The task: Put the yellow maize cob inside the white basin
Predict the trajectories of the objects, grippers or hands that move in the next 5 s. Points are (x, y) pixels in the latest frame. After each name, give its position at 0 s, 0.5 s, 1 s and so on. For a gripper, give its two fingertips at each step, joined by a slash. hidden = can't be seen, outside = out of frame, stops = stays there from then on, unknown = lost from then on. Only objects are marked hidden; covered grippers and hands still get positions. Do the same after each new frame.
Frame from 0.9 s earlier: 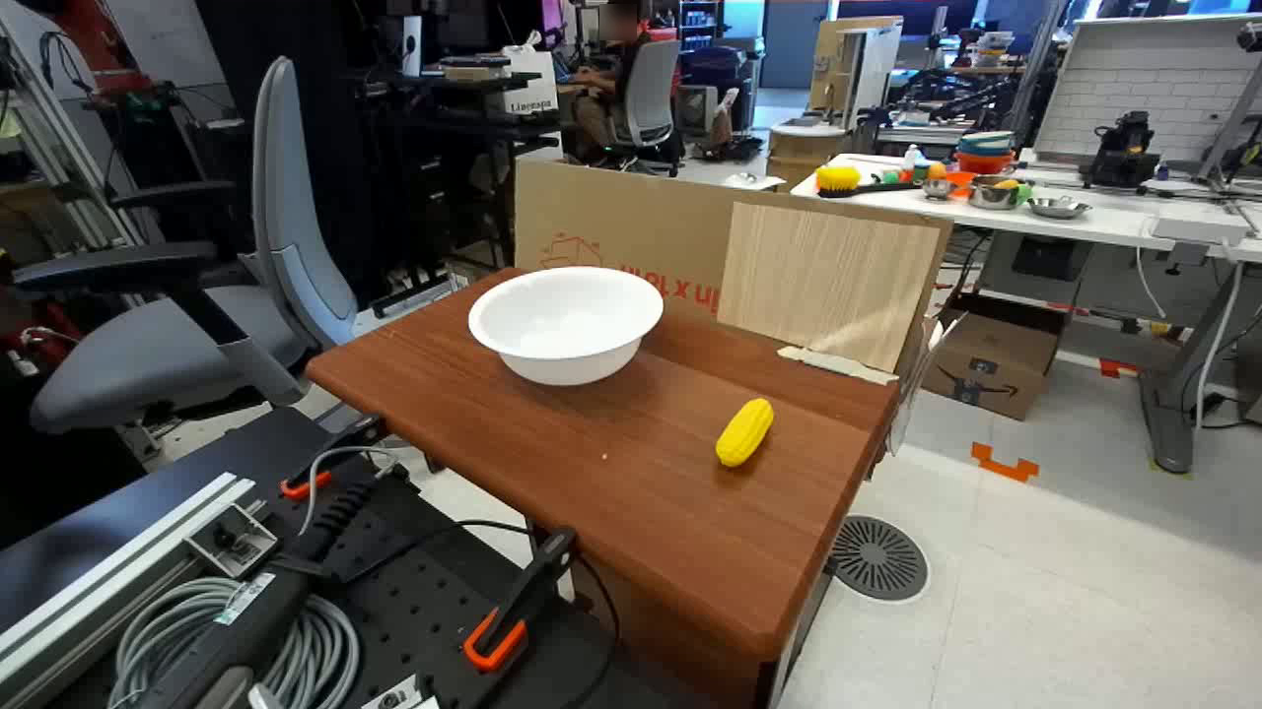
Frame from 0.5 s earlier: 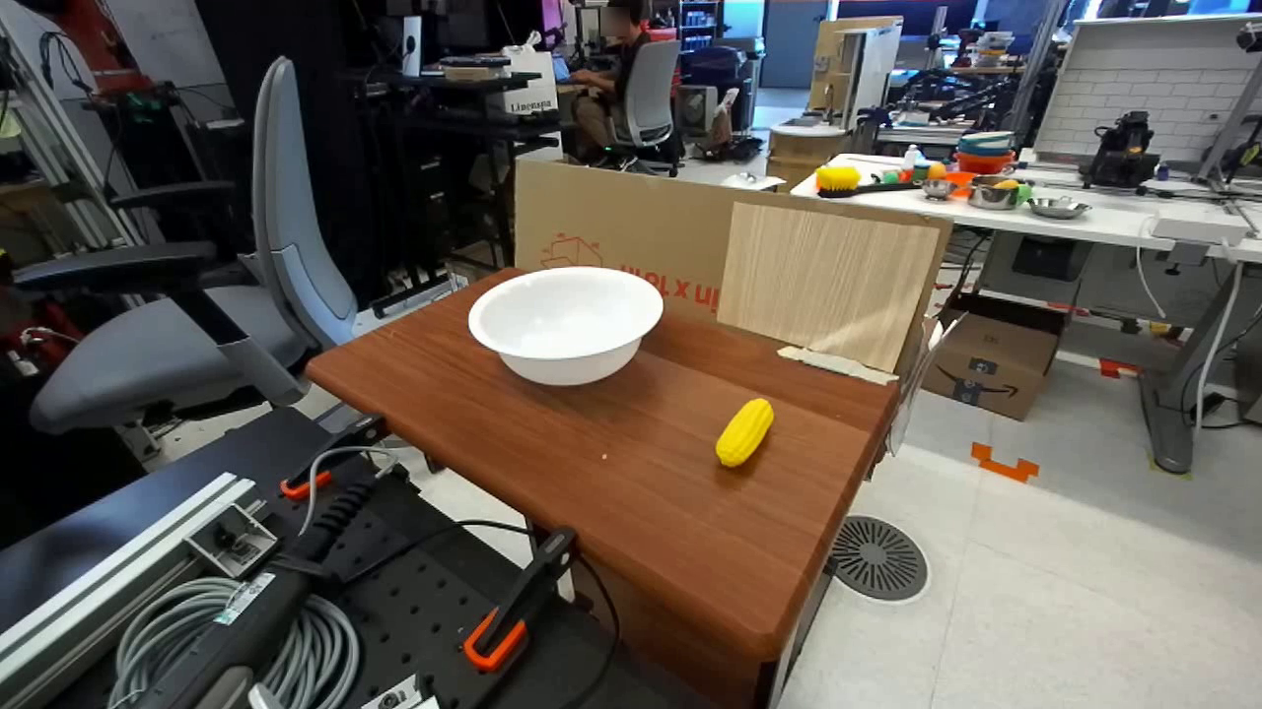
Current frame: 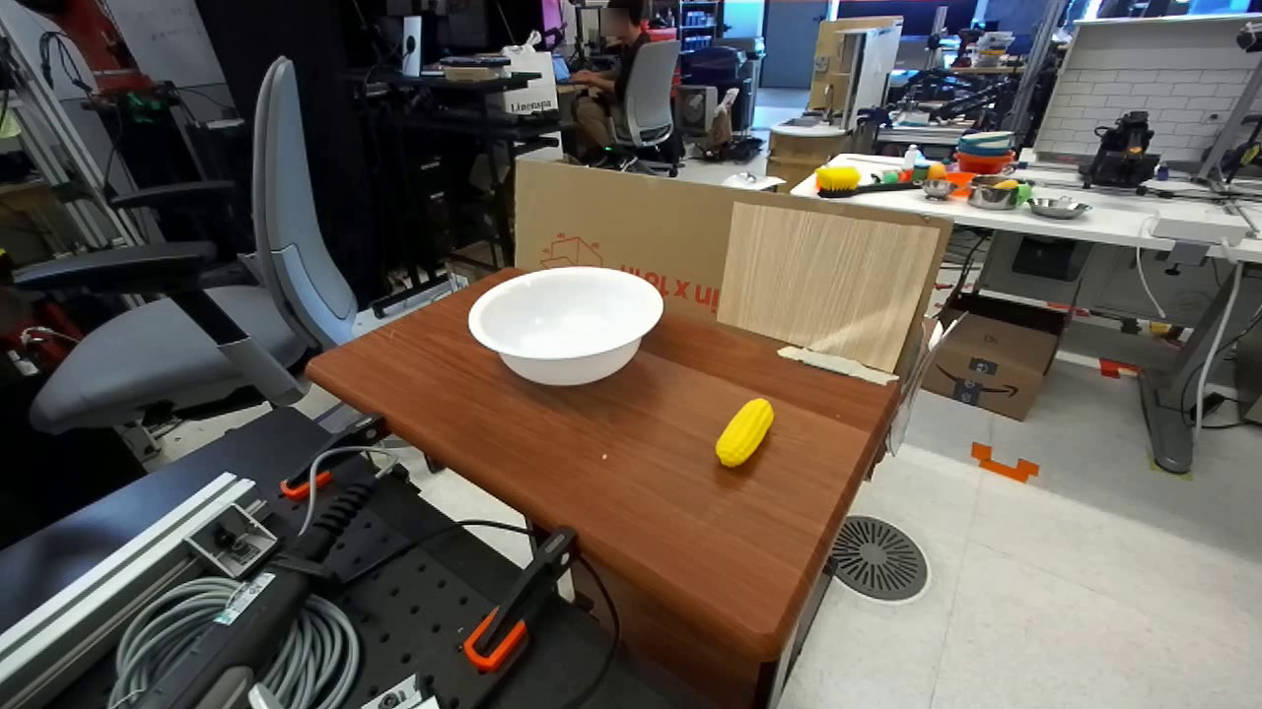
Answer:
yellow maize cob: (743, 431) (743, 431) (743, 431) (743, 431) (743, 431) (745, 434) (748, 437) (751, 441) (774, 381) (684, 262) (581, 258)
gripper: outside outside (781, 141)/(672, 118) (875, 289)/(781, 254) (858, 352)/(780, 311) (813, 390)/(749, 348) (775, 446)/(719, 397) (783, 469)/(750, 436) (800, 413)/(779, 395) (725, 257)/(701, 244) (607, 261)/(587, 252)

